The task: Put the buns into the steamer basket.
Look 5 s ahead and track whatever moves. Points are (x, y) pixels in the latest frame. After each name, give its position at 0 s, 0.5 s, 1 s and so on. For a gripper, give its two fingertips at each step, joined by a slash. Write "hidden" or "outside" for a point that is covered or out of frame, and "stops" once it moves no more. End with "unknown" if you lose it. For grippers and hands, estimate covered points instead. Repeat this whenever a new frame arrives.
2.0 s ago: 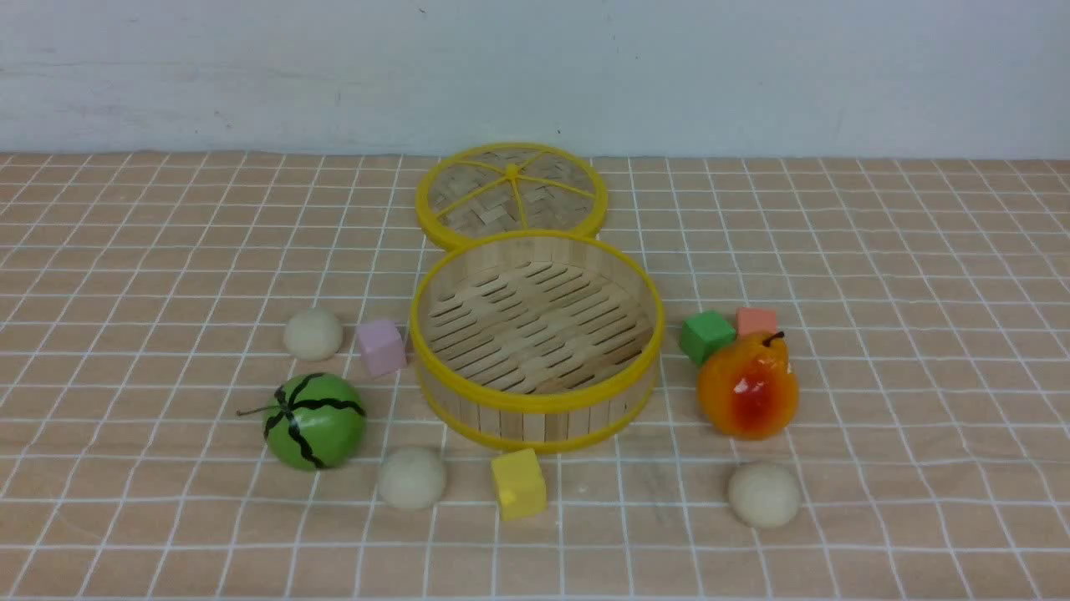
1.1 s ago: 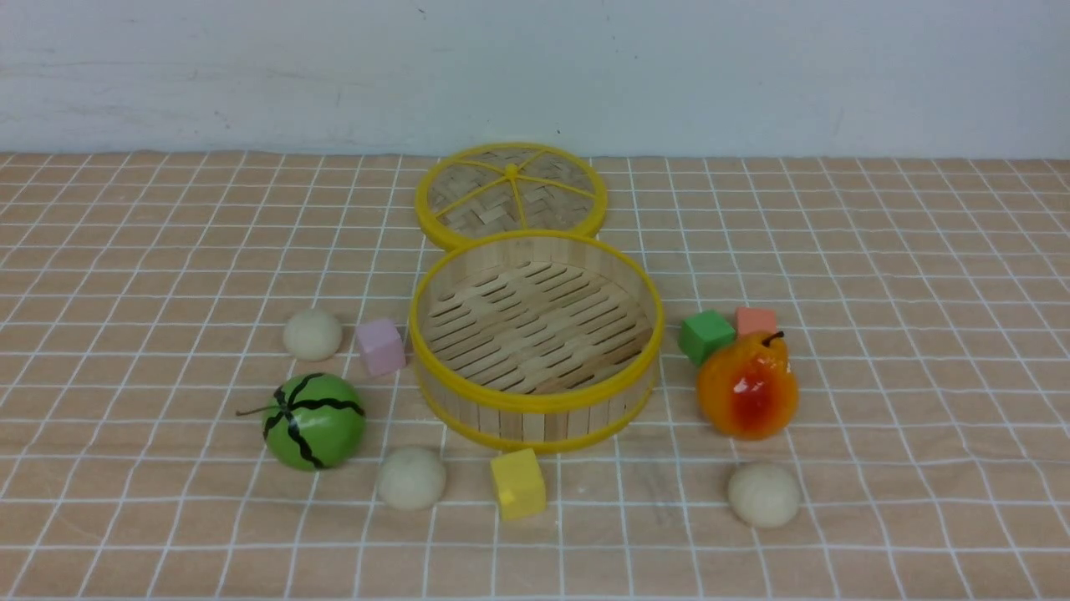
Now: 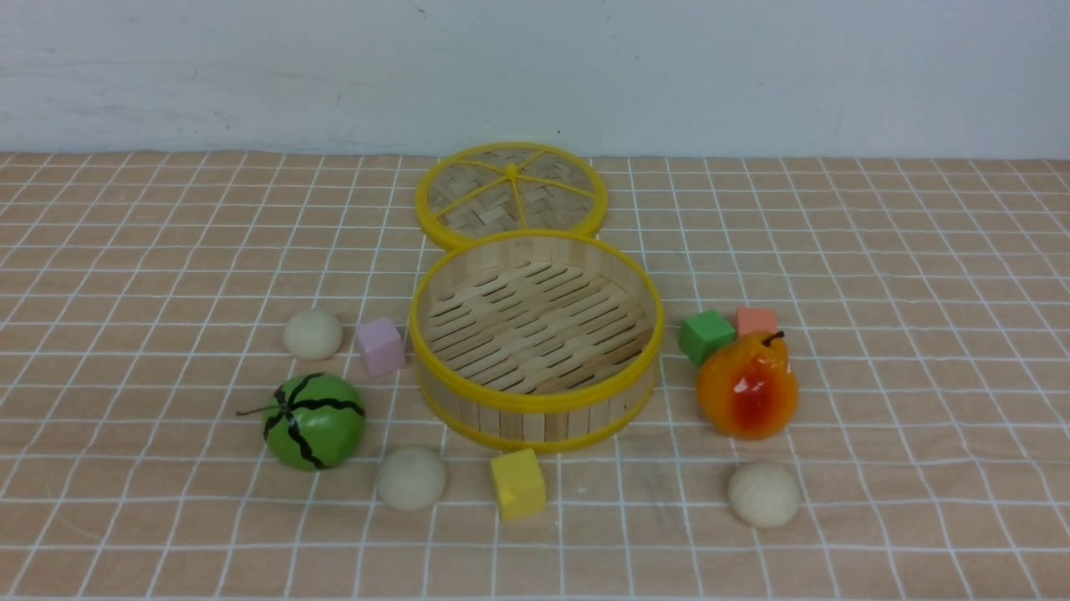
white bun: (311, 334) (311, 334) (311, 334) (311, 334) (311, 337) (350, 270) (450, 283) (475, 302) stops
robot's left gripper: outside (125, 331)/(146, 324) (254, 267)/(275, 263) (293, 301)/(319, 299) (294, 321)/(319, 320) (336, 259)/(336, 259) (477, 250)/(478, 250) (430, 269)/(477, 270) (306, 272)/(383, 275) (390, 426)/(447, 444) (396, 440)/(435, 452)

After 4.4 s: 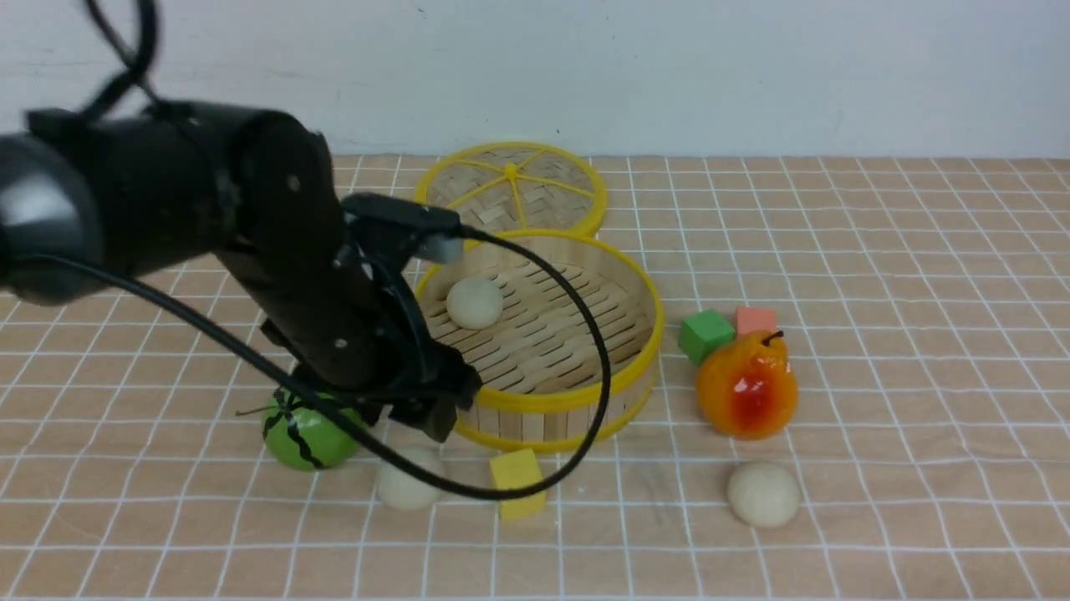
white bun: (410, 477) (408, 480) (407, 483) (424, 452) (469, 370) (502, 355) (517, 351) stops
robot's left gripper: (380, 408)/(443, 427) (399, 441)/(440, 455) (393, 454)/(425, 462) (408, 470)/(408, 470) (452, 367)/(452, 367) (511, 332)/(512, 332) (494, 328)/(539, 333) (572, 337)/(620, 352) (329, 330)/(329, 330) outside outside

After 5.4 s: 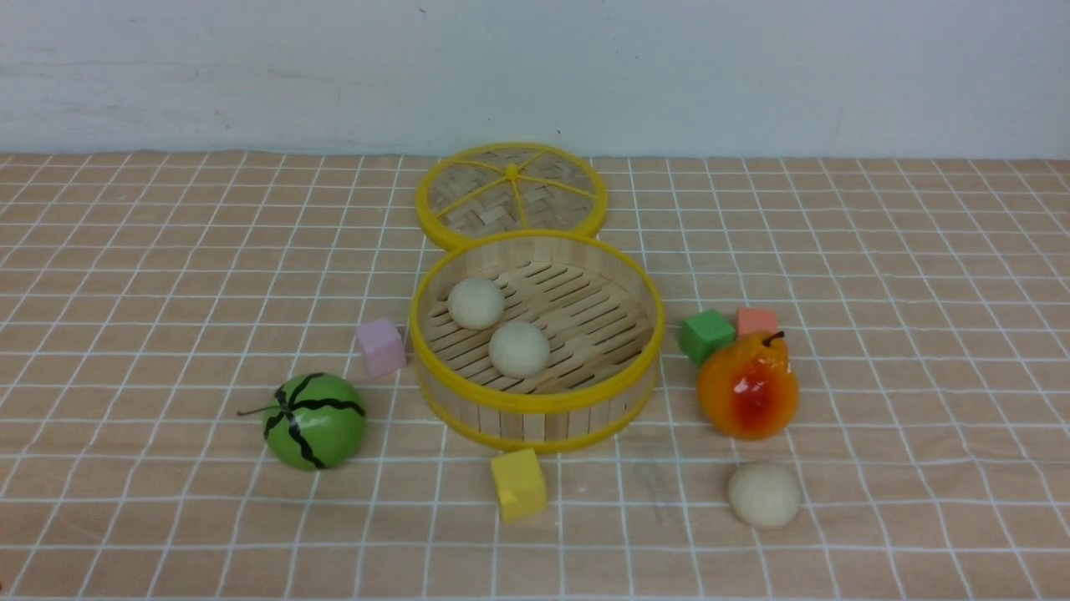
white bun: (764, 494) (764, 494) (764, 494) (764, 494) (764, 494) (764, 494) (764, 494) (764, 494) (764, 494) (764, 494) (723, 445)
robot's right gripper: outside outside outside outside outside outside outside outside (845, 474)/(882, 471) (752, 488)/(783, 479) (750, 491)/(761, 488)

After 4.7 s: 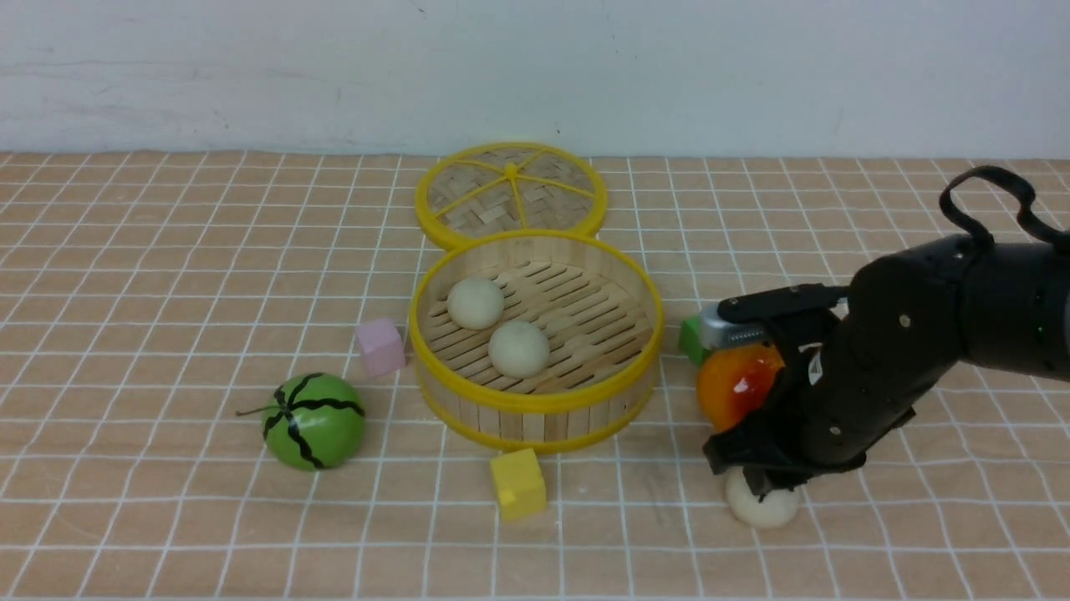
white bun: (764, 494) (696, 412) (627, 330) (599, 305) (598, 317) (597, 330) stops
robot's right gripper: (744, 489)/(774, 481) (743, 478)/(745, 478) (620, 280)/(622, 281) (594, 321)/(611, 320) (660, 228)/(717, 219) (968, 262)/(973, 261) (1017, 317)/(1017, 317) outside outside outside outside

